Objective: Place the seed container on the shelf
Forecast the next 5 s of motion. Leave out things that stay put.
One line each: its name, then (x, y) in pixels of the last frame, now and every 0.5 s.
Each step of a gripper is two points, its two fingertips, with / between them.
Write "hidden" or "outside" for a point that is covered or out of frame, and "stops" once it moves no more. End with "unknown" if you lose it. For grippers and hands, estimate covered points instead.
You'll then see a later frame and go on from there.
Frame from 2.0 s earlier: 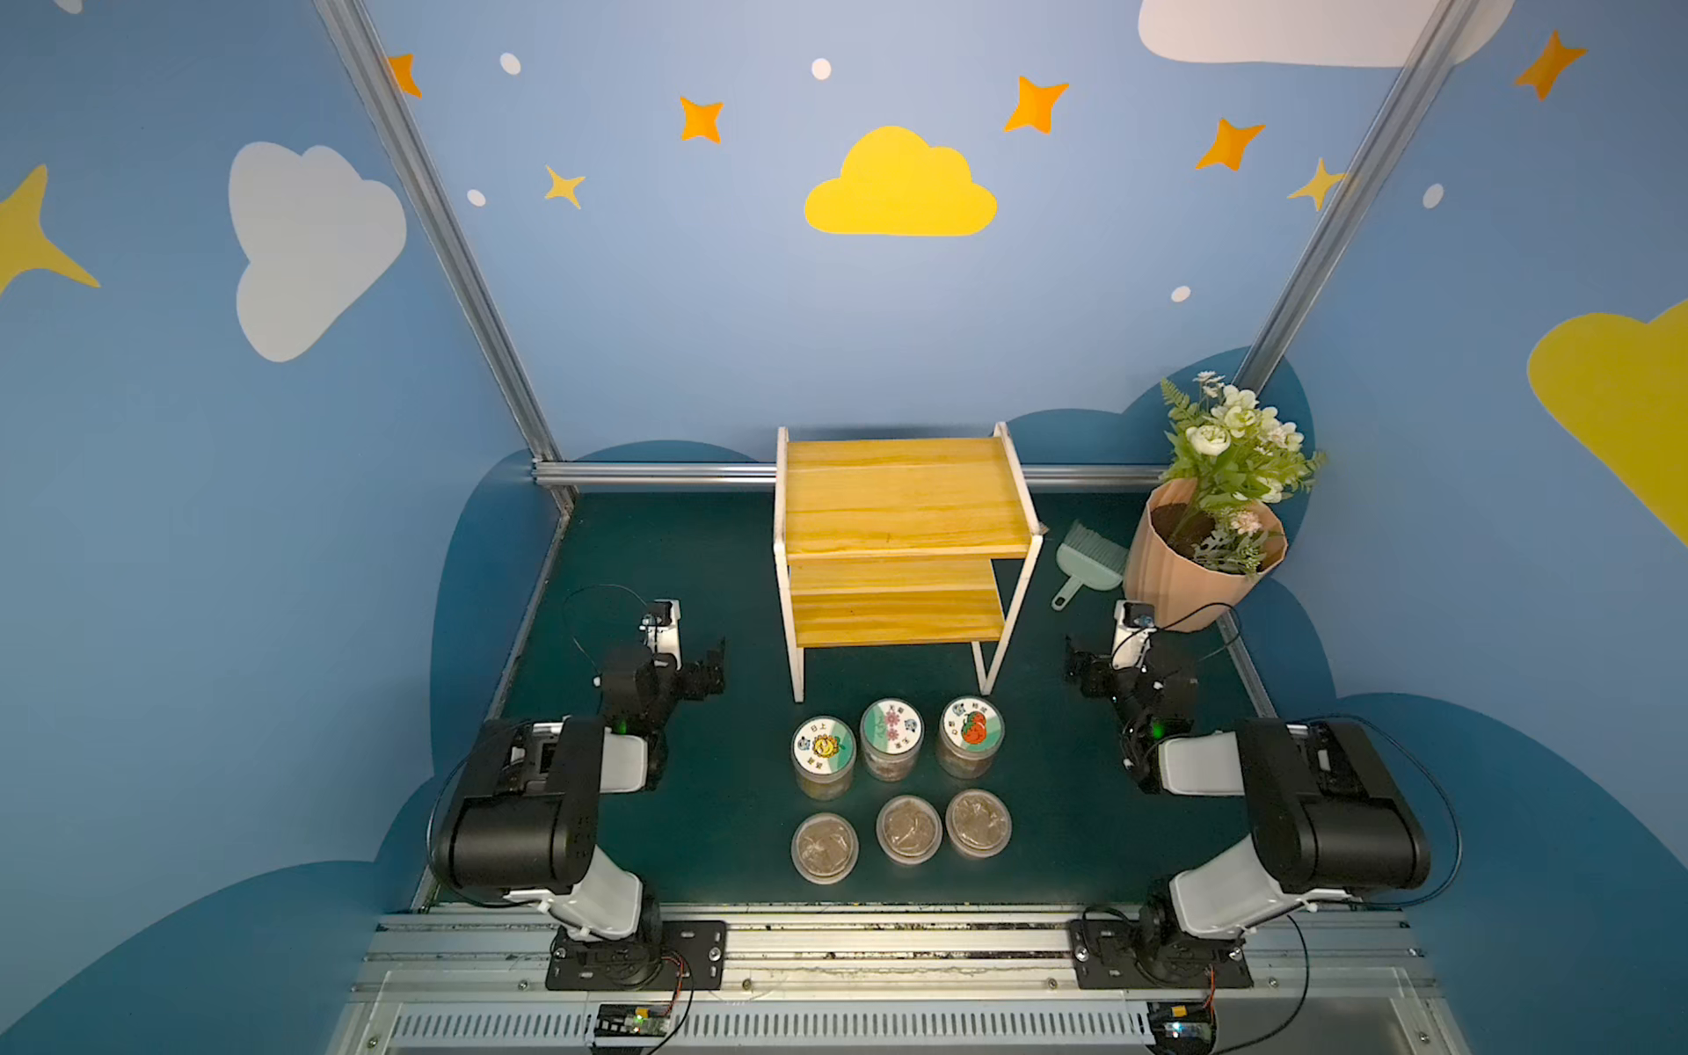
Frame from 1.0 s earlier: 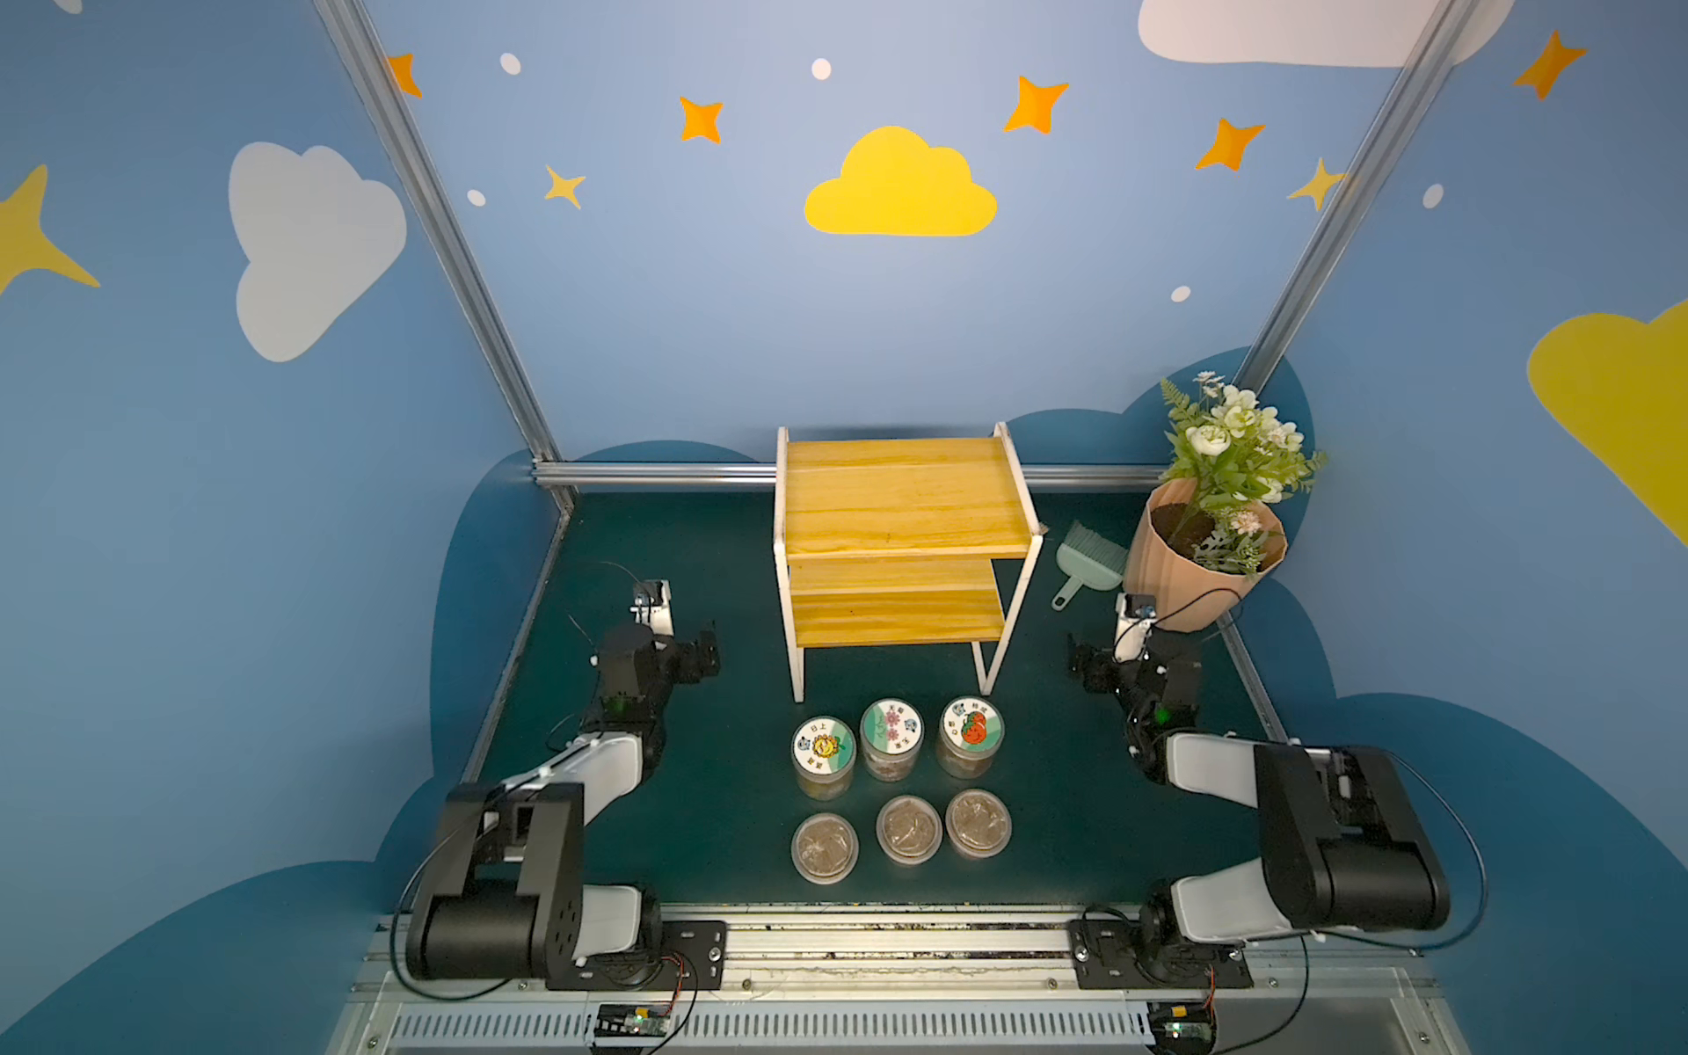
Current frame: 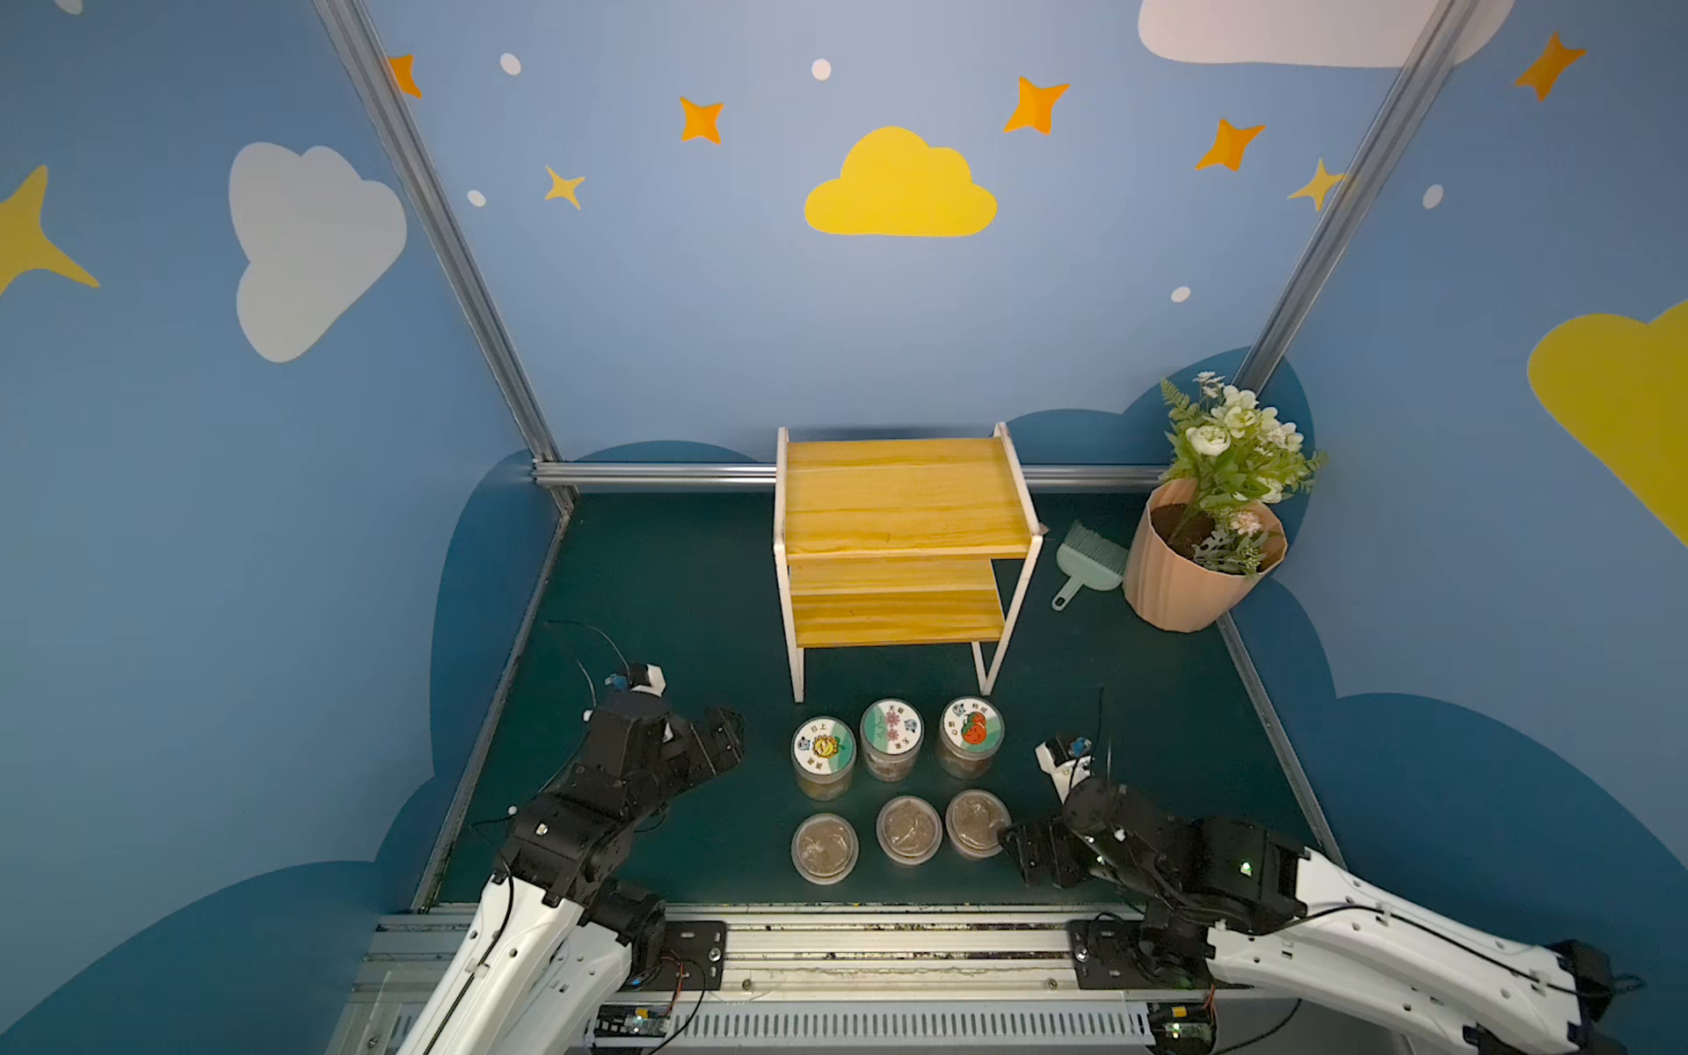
right gripper: (1005, 831)/(1018, 870) (987, 875)/(1005, 921) (966, 882)/(990, 931) (964, 872)/(986, 920) (957, 855)/(986, 891) (956, 845)/(1008, 856) (961, 838)/(1014, 842) (959, 833)/(1015, 822) (962, 826)/(1020, 805) (959, 834)/(1016, 818) (963, 848)/(1017, 840)

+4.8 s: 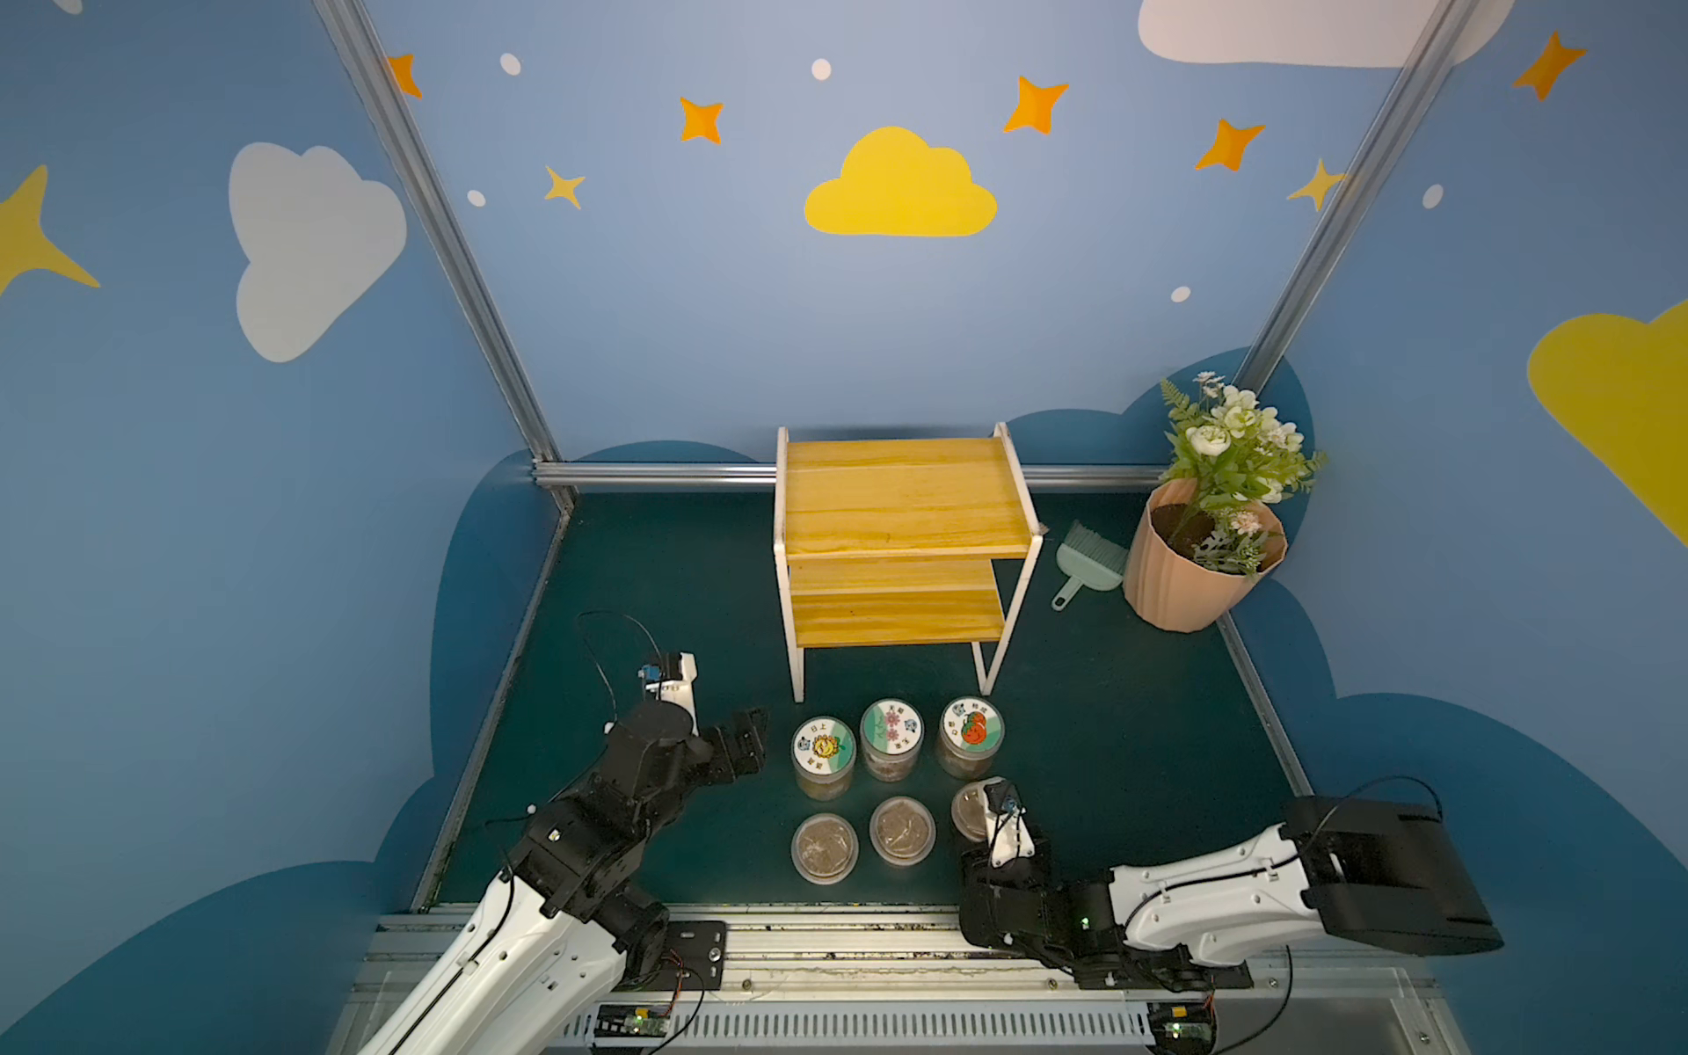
clear-lidded seed container with red label: (981, 815) (997, 815) (1006, 804) (1011, 789) (1006, 746) (1004, 642) (995, 548) (985, 507) stops
left gripper: (762, 709)/(765, 754) (768, 699)/(768, 746) (790, 696)/(789, 745) (812, 685)/(808, 736) (834, 646)/(827, 700) (864, 580)/(853, 638) (865, 541)/(855, 599) (847, 538)/(837, 597) (826, 547)/(817, 607) (810, 562)/(803, 623) (796, 577)/(788, 636)
right gripper: (957, 847)/(1013, 839) (973, 852)/(1026, 844) (987, 850)/(1035, 833) (994, 839)/(1041, 818) (982, 787)/(1036, 773) (966, 666)/(1028, 666) (951, 561)/(1016, 573) (946, 518)/(1009, 534) (934, 510)/(1001, 532) (931, 505)/(989, 538) (944, 489)/(974, 536)

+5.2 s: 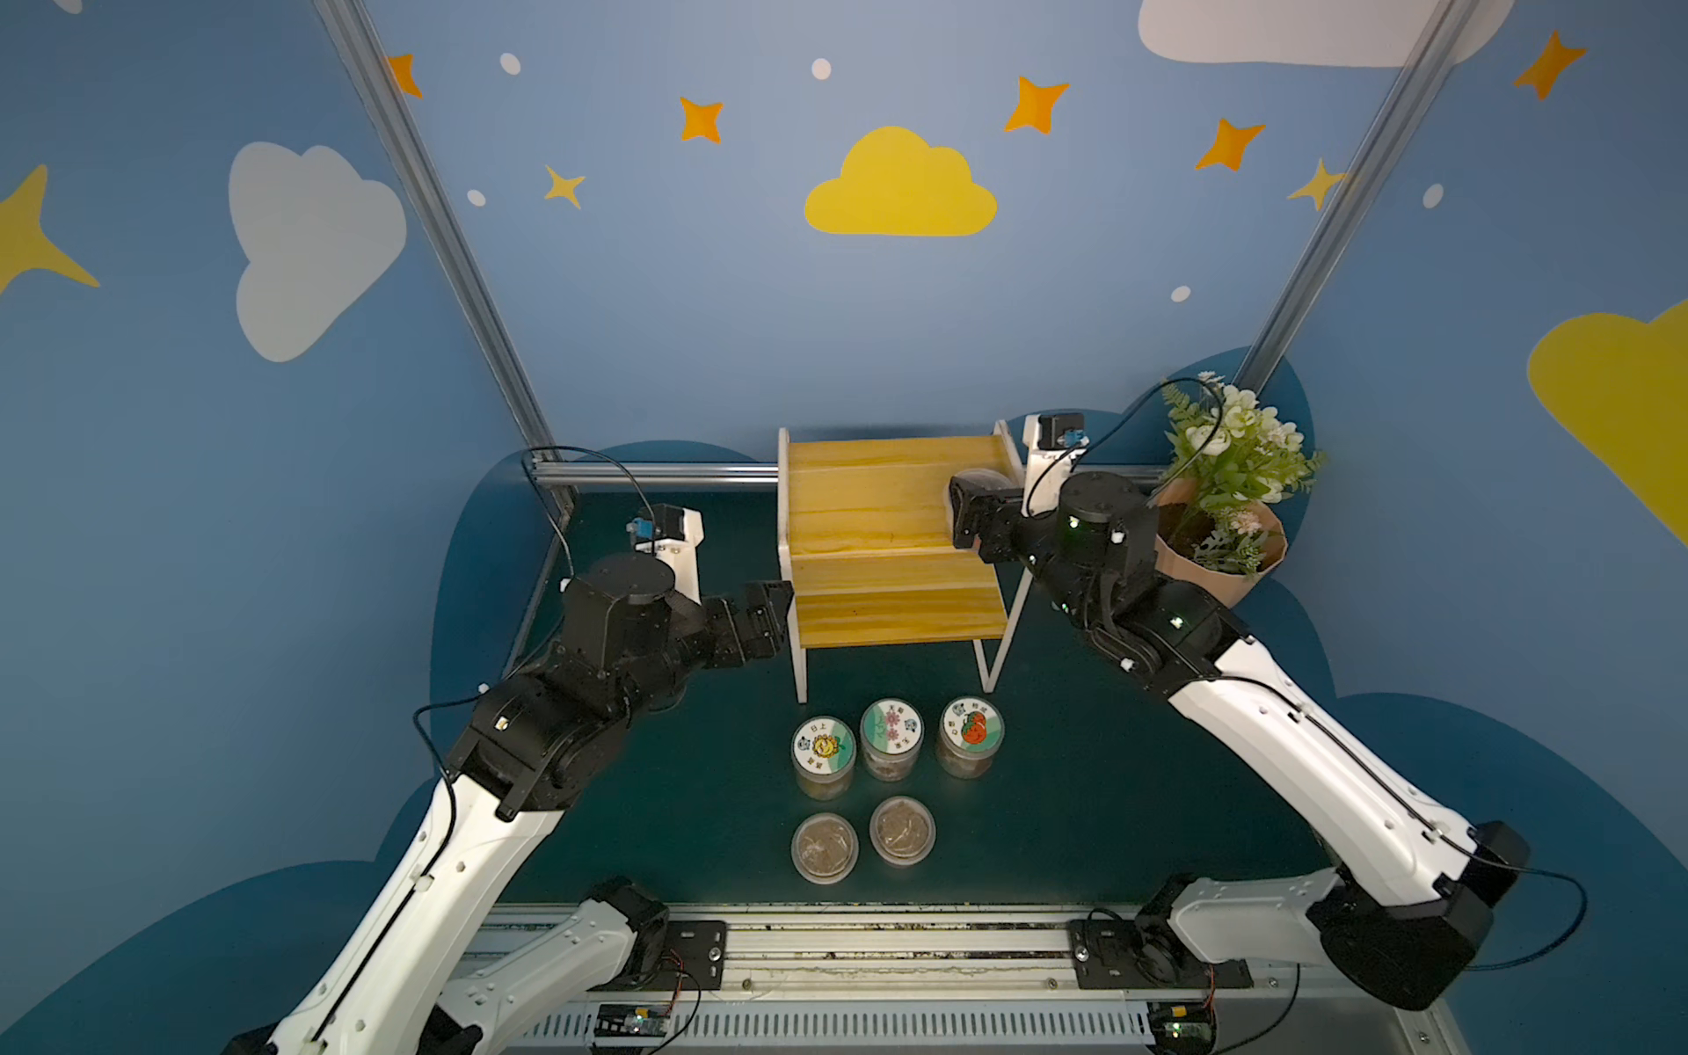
left gripper: (791, 583)/(783, 641) (775, 607)/(772, 663) (776, 624)/(769, 677) (777, 643)/(777, 696) (808, 688)/(798, 740) (847, 760)/(835, 807) (878, 793)/(869, 838) (909, 807)/(899, 853) (928, 815)/(915, 858) (947, 819)/(937, 857) (949, 815)/(941, 855)
right gripper: (952, 480)/(968, 533) (996, 512)/(1011, 570) (976, 541)/(998, 598) (965, 535)/(986, 593) (957, 547)/(980, 603) (954, 605)/(975, 660) (981, 717)/(998, 769) (979, 817)/(995, 859) (979, 873)/(999, 917) (974, 896)/(997, 942) (955, 904)/(985, 956)

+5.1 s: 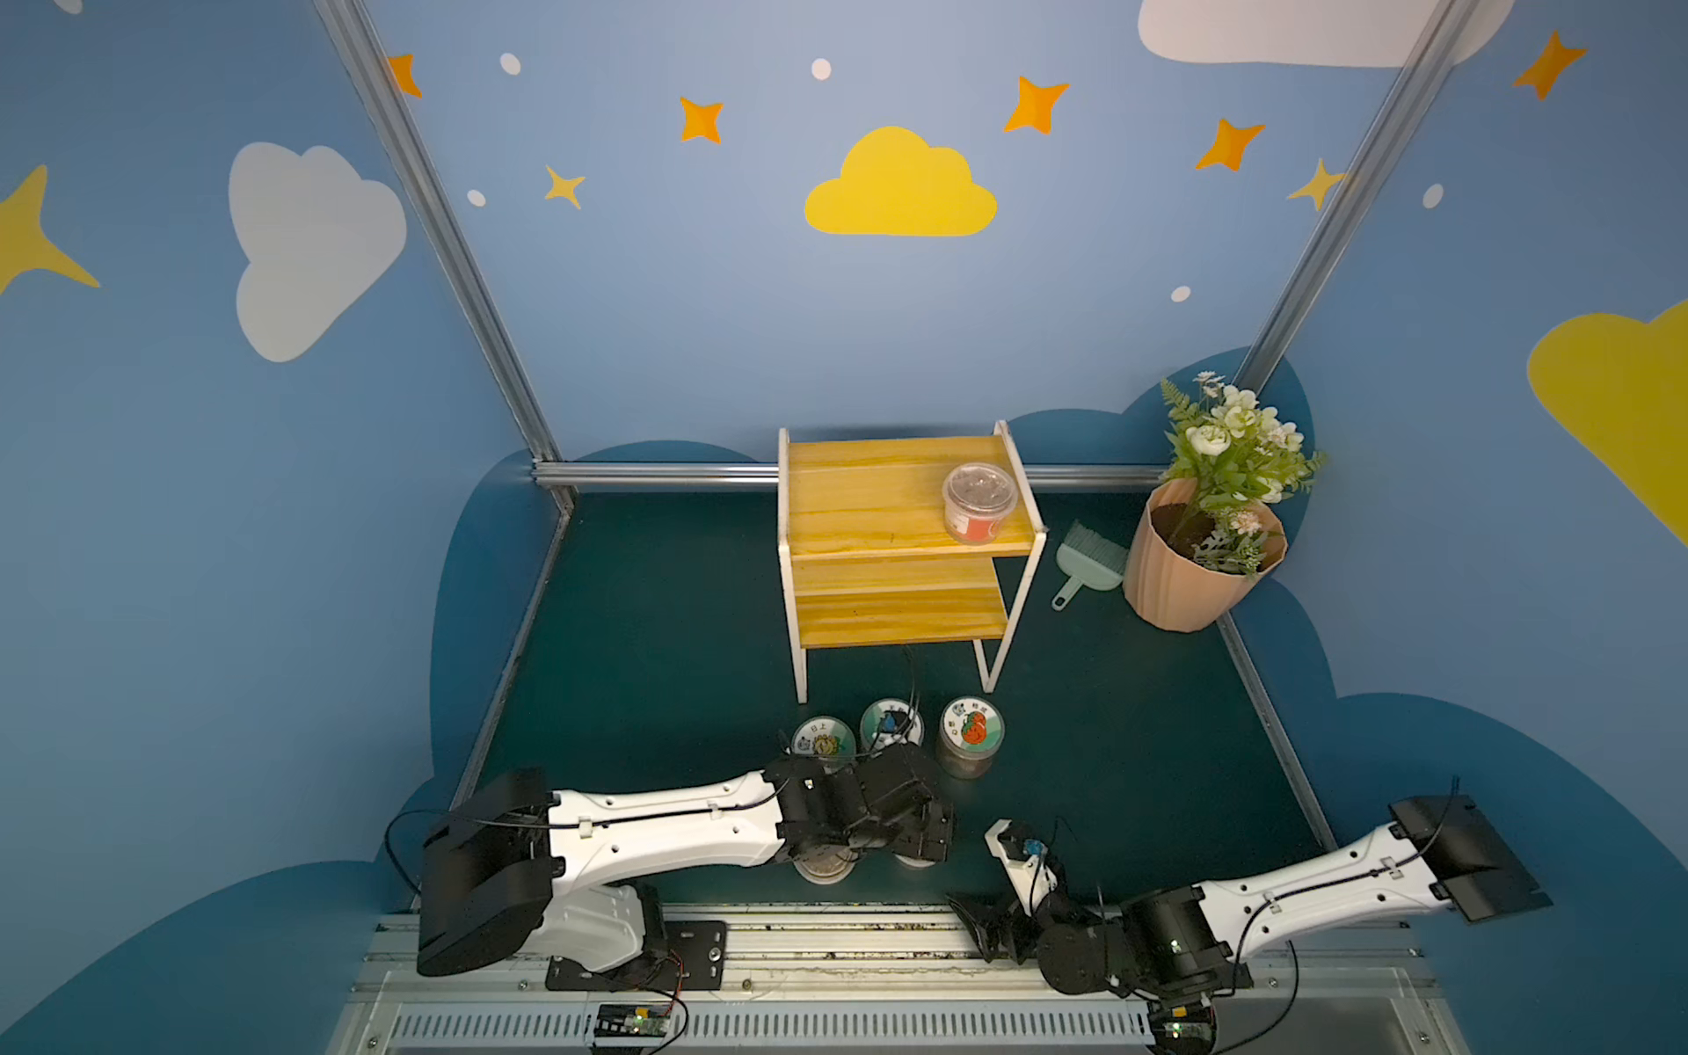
clear-lidded seed container with red label: (915, 833) (926, 833) (928, 828) (928, 826) (932, 820) stops
left gripper: (949, 815)/(942, 855) (965, 812)/(957, 855) (963, 810)/(955, 852) (960, 805)/(953, 848) (964, 804)/(955, 841) (974, 794)/(964, 835) (938, 767)/(929, 813) (895, 751)/(878, 805) (882, 752)/(862, 806) (871, 754)/(854, 808) (850, 752)/(839, 810)
right gripper: (952, 905)/(984, 957) (947, 873)/(973, 928) (936, 865)/(957, 915) (932, 863)/(953, 917) (939, 857)/(958, 912) (942, 852)/(967, 905) (928, 850)/(958, 899) (919, 845)/(959, 870) (916, 840)/(964, 843) (915, 836)/(968, 823) (915, 839)/(967, 825)

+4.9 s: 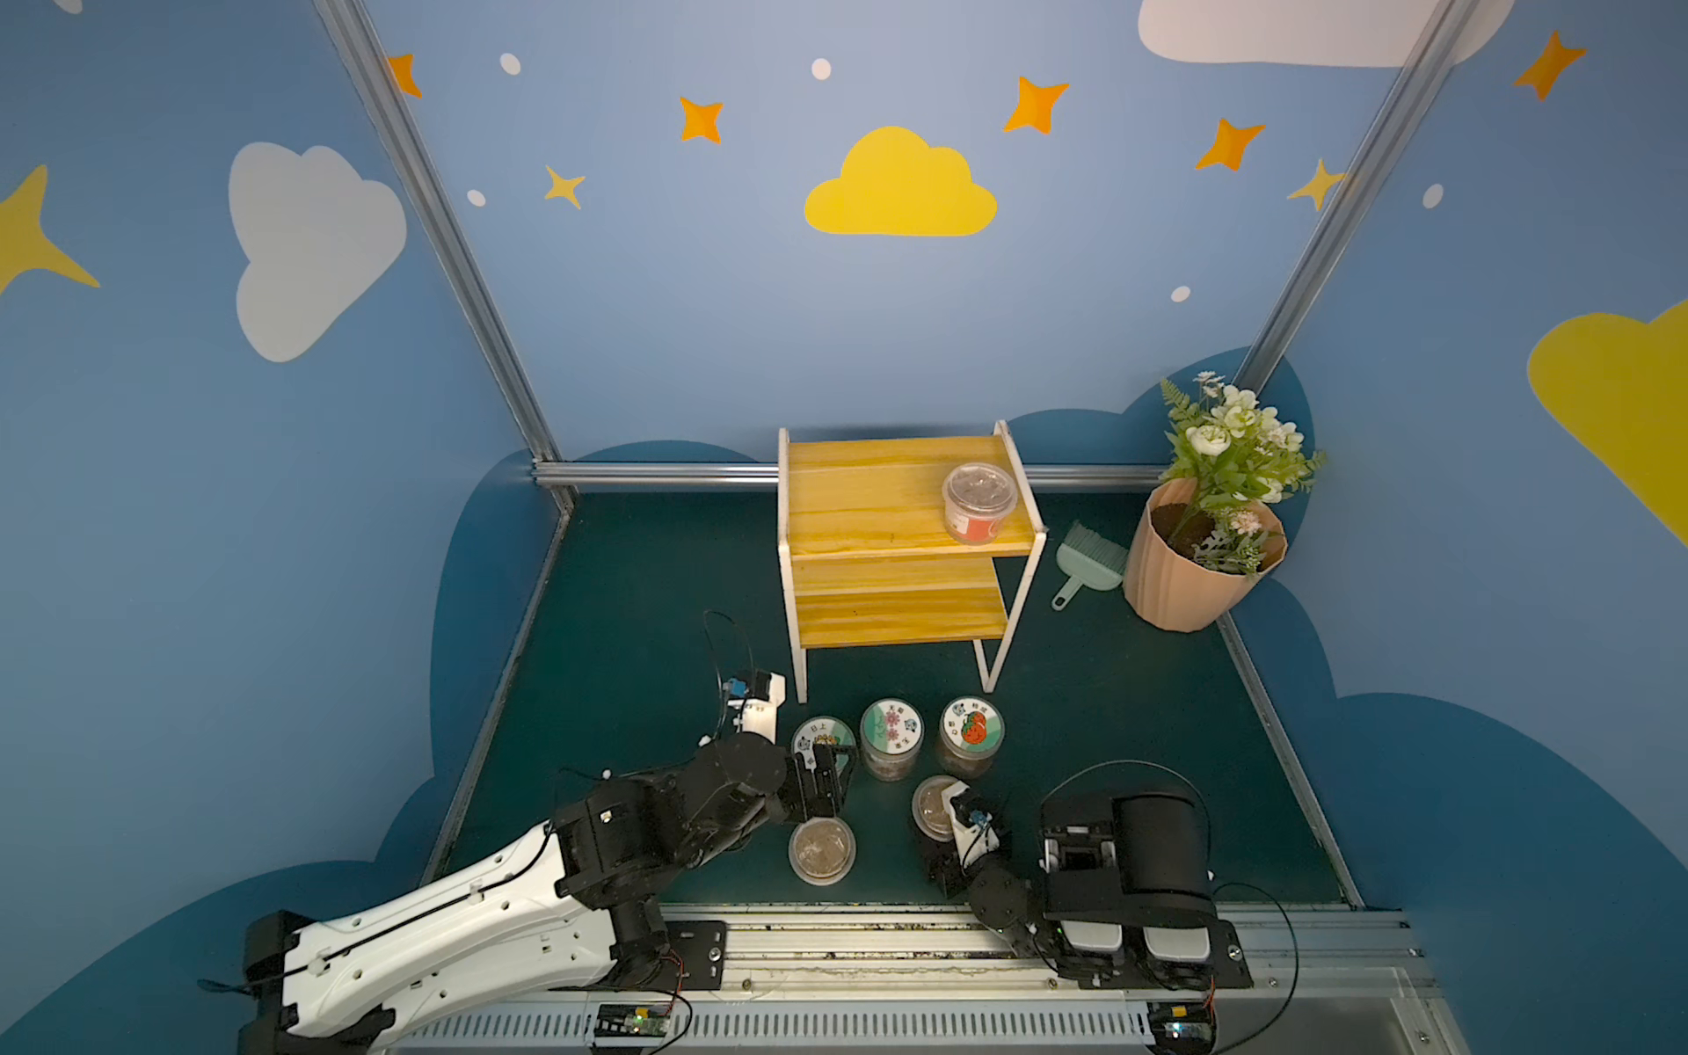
clear-lidded seed container with red label: (942, 812) (936, 823) (934, 815) (942, 801) (947, 764) (942, 676) (934, 564) (902, 512) (899, 501) stops
left gripper: (852, 752)/(841, 810) (841, 754)/(828, 812) (847, 737)/(834, 795) (848, 716)/(833, 776) (840, 680)/(828, 741) (824, 626)/(813, 685) (803, 566)/(793, 621) (812, 569)/(799, 620) (807, 578)/(794, 633) (797, 583)/(786, 641) (783, 588)/(773, 641)
right gripper: (915, 836)/(968, 823) (915, 849)/(965, 833) (913, 846)/(963, 830) (922, 841)/(971, 820) (930, 813)/(977, 788) (916, 717)/(969, 704) (891, 584)/(953, 593) (859, 528)/(925, 536) (857, 514)/(923, 525) (849, 509)/(913, 525) (841, 512)/(905, 535)

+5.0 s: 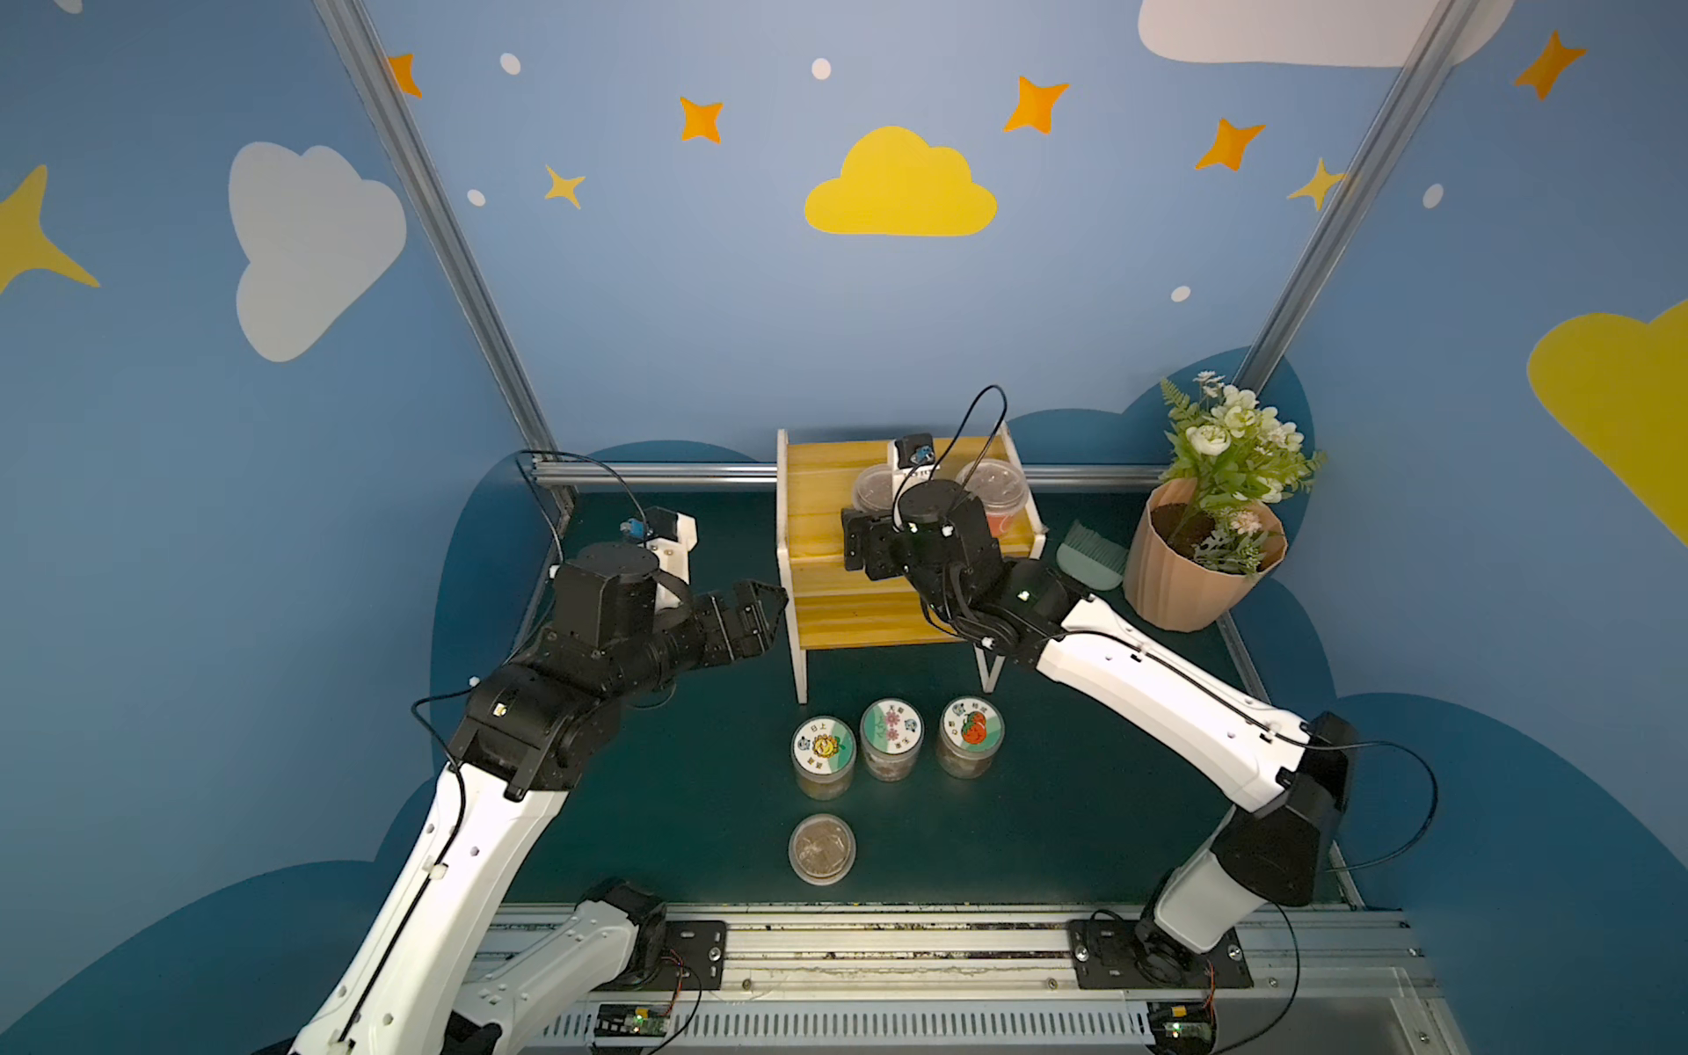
left gripper: (783, 588)/(773, 641) (788, 597)/(773, 648) (789, 593)/(775, 639) (808, 548)/(787, 587) (866, 497)/(839, 532) (912, 483)/(886, 515) (922, 499)/(902, 533) (847, 558)/(835, 601) (780, 712)/(778, 759) (802, 766)/(793, 809) (820, 810)/(805, 849)
right gripper: (841, 512)/(905, 535) (855, 519)/(891, 561) (861, 544)/(881, 592) (882, 614)/(898, 667) (929, 718)/(953, 768) (942, 731)/(963, 781) (941, 750)/(961, 799) (923, 815)/(949, 863) (892, 904)/(930, 952) (855, 911)/(898, 965) (826, 918)/(873, 976)

